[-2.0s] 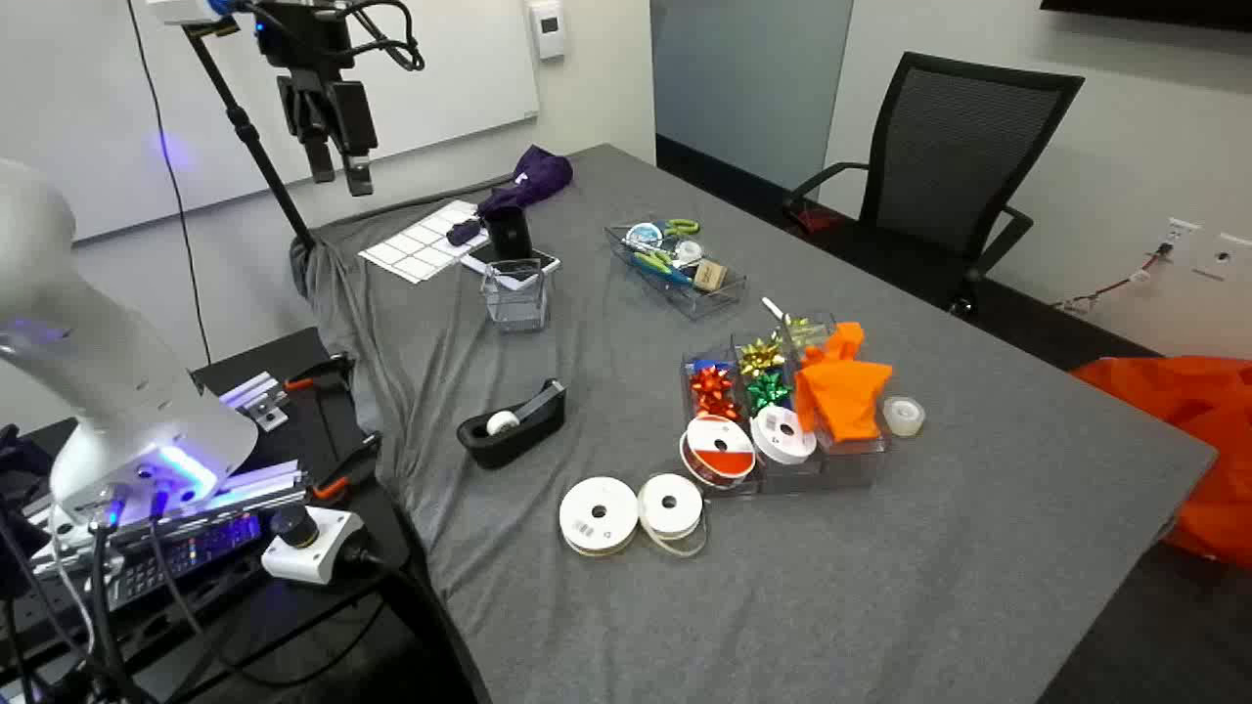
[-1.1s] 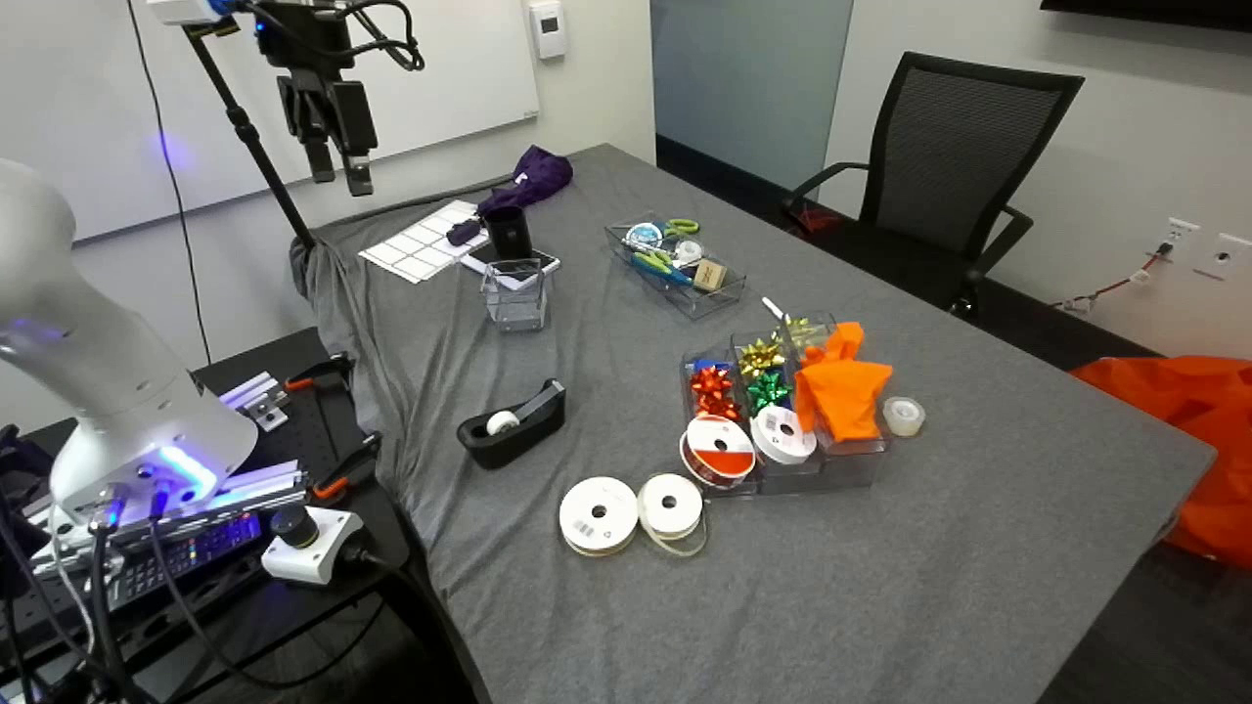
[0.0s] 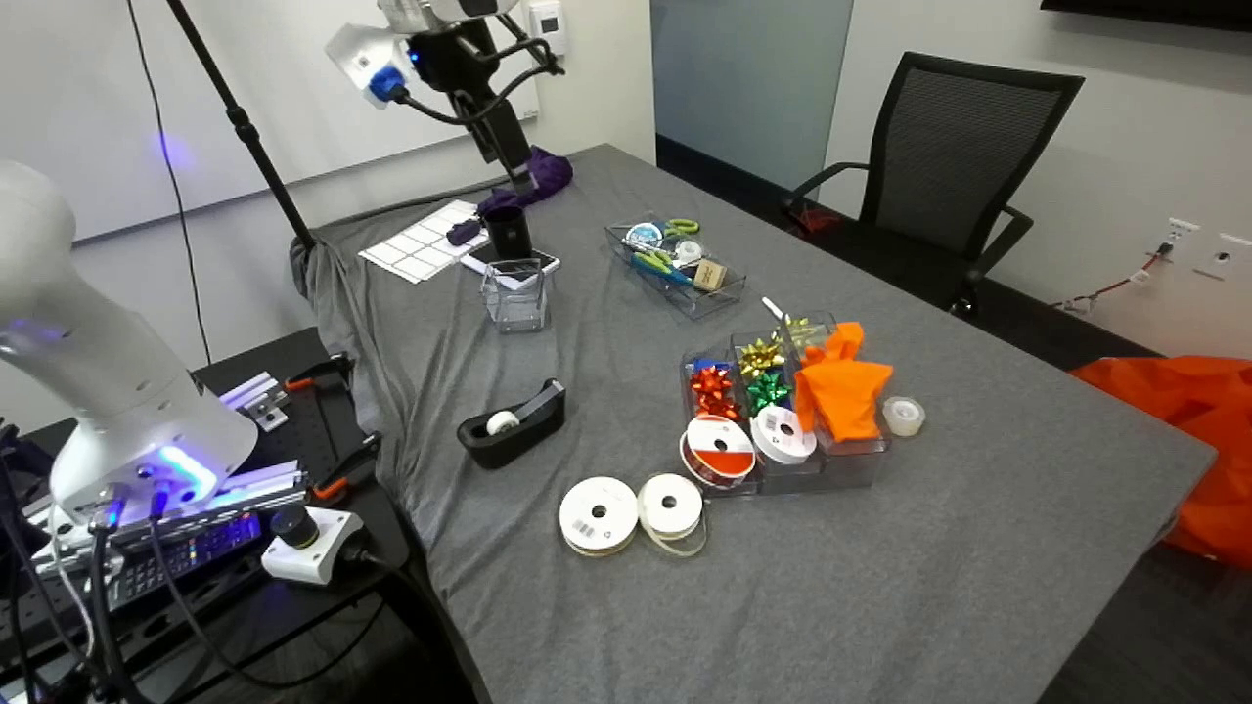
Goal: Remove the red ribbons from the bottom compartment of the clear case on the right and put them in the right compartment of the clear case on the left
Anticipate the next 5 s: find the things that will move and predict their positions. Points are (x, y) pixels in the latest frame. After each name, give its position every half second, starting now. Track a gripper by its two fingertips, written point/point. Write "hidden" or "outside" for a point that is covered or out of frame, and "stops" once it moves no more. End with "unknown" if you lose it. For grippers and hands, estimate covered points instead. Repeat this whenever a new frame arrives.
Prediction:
gripper: (527, 188)/(495, 160) (597, 217)/(582, 180) (645, 246)/(639, 206) (651, 248)/(647, 208) (692, 320)/(695, 283) (721, 365)/(716, 332) (735, 405)/(720, 371) (738, 422)/(719, 386) (738, 421)/(720, 385) (734, 420)/(723, 399) (729, 411)/(728, 410)

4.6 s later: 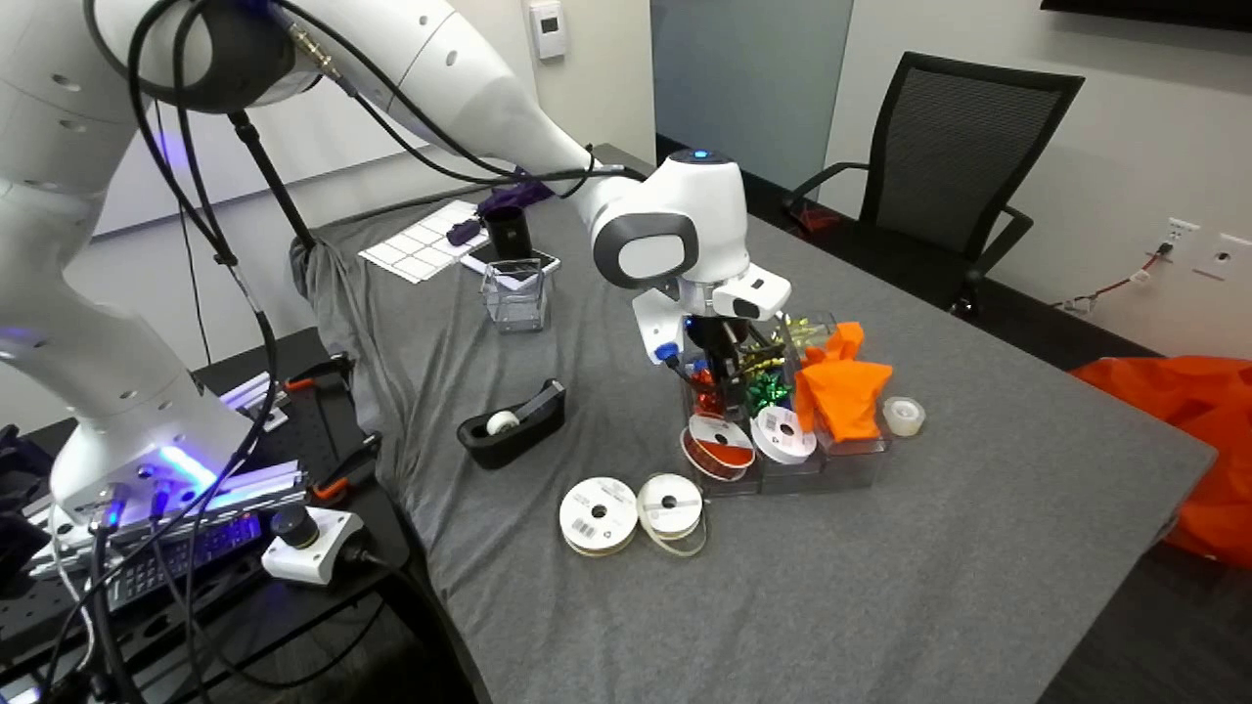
red gift bow: (718, 409) (716, 406) (714, 403) (696, 371) (679, 327) (671, 264) (684, 245) (705, 269) (712, 284) (710, 284) hidden
gripper: (733, 418)/(724, 401) (729, 411)/(729, 411) (724, 406)/(724, 406) (706, 389)/(706, 389) (687, 330)/(687, 330) (675, 256)/(675, 256) (691, 245)/(691, 245) (711, 281)/(712, 274) (719, 296)/(722, 268) (729, 328)/(725, 288) (729, 379)/(713, 337)

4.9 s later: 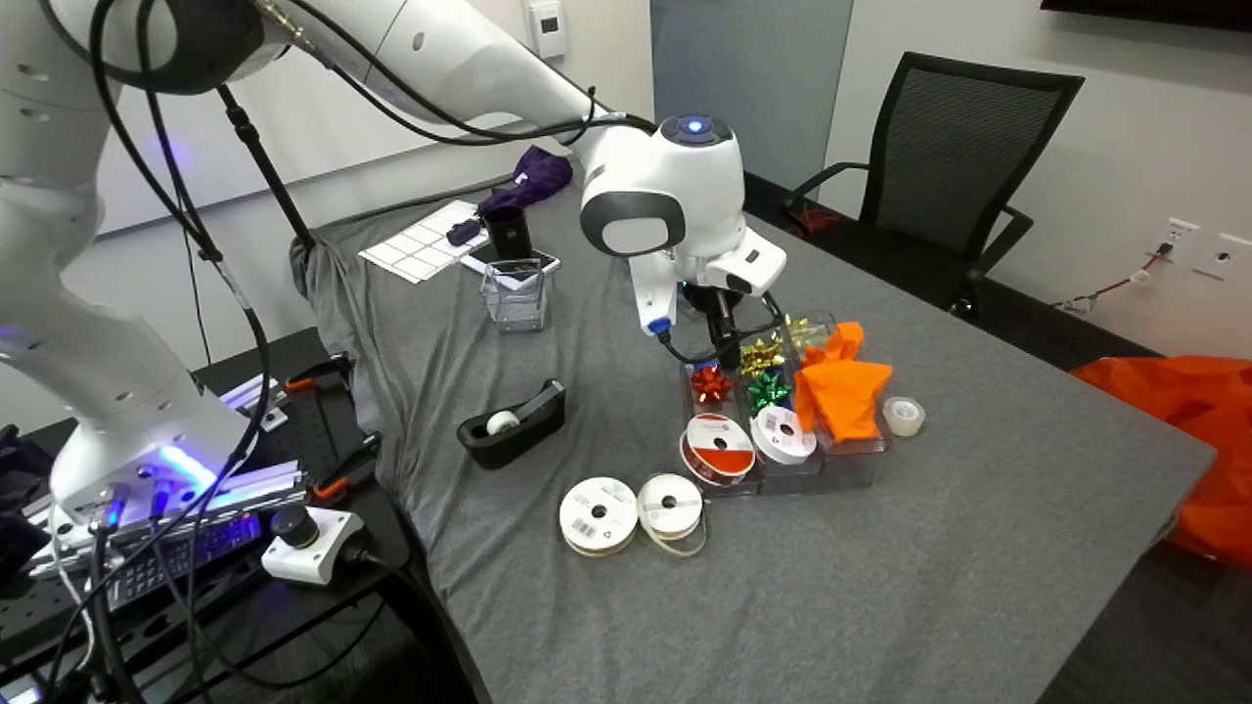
red gift bow: (710, 383) (709, 385) (709, 386) (708, 388) (709, 389) (711, 387) (712, 382) (714, 376) (698, 334) (681, 289) (672, 234)
gripper: (730, 374)/(716, 332) (723, 398)/(703, 356) (720, 402)/(700, 360) (720, 403)/(700, 361) (717, 394)/(700, 355) (718, 389)/(712, 371) (728, 393)/(725, 382) (728, 389)/(728, 389) (716, 377)/(716, 376) (695, 321)/(695, 321) (678, 238)/(678, 238)

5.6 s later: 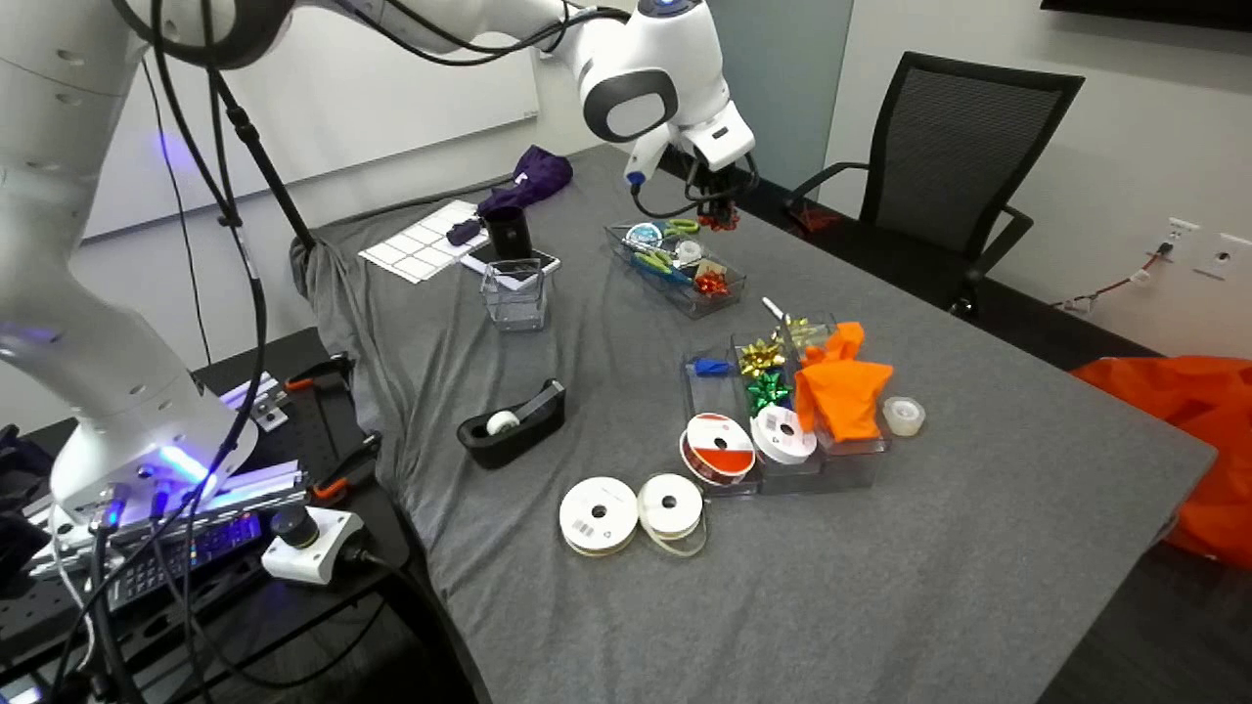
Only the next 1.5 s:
red gift bow: (718, 217) (720, 265) (714, 276) (713, 277)
gripper: (728, 223)/(728, 222) (732, 270)/(732, 270) (723, 281)/(723, 280) (722, 288)/(723, 272)

